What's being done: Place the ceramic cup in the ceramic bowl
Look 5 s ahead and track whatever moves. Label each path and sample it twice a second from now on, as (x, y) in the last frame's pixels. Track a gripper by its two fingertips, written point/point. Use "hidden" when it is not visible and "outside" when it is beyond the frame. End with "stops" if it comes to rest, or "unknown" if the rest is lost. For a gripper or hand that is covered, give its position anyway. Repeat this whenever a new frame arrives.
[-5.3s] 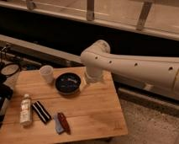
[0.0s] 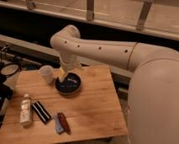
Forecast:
robot's right gripper: (62, 81)/(80, 71) (58, 79)/(75, 68) (54, 78)/(71, 66) (51, 77)/(68, 65) (51, 76)/(67, 65) (50, 76)/(66, 64) (49, 75)/(65, 63) (49, 74)/(64, 62) (49, 73)/(64, 62) (49, 72)/(64, 61) (48, 64)/(64, 56)

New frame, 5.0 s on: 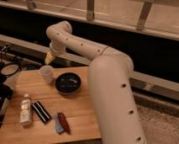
robot's right gripper: (48, 64)/(64, 56) (42, 64)/(58, 56) (42, 66)/(57, 58) (42, 68)/(58, 60) (42, 70)/(57, 62) (42, 72)/(56, 63) (43, 72)/(54, 65) (44, 73)/(55, 67) (46, 74)/(55, 69) (49, 71)/(50, 70) (49, 71)/(50, 71)

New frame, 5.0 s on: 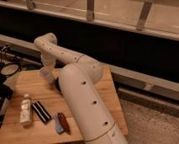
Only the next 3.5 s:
white ceramic cup: (46, 75) (48, 76) (50, 77) (52, 77) (54, 78) (56, 78) (57, 79) (59, 80)
robot's right gripper: (49, 71)/(50, 71) (49, 69)/(50, 68) (48, 66)/(49, 66) (52, 64)/(53, 64) (59, 63)/(60, 62) (62, 68)/(63, 67) (65, 74)/(67, 73) (66, 76)/(67, 76)

